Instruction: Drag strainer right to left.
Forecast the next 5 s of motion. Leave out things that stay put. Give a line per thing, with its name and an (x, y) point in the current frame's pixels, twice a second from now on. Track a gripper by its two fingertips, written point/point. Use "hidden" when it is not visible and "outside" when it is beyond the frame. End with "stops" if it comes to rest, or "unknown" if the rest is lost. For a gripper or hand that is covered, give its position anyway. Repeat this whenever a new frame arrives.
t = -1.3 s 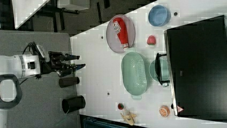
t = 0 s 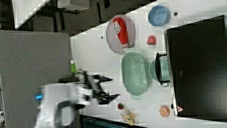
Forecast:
green oval strainer: (134, 74) (134, 74) (134, 74) (133, 74) (129, 74) (126, 74) (120, 78) (114, 81) (108, 80) (103, 80) (98, 82)
black robot gripper: (113, 80)/(120, 95) (122, 75)/(128, 90) (132, 71)/(136, 85) (135, 69)/(138, 83) (129, 69)/(131, 83) (122, 69)/(125, 82) (119, 73)/(120, 85) (115, 76)/(116, 88) (107, 73)/(108, 85) (102, 73)/(103, 85) (98, 75)/(99, 87)

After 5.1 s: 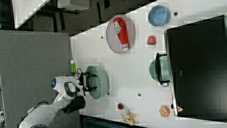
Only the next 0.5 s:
black robot gripper: (97, 76)/(98, 87) (93, 80)/(94, 92)

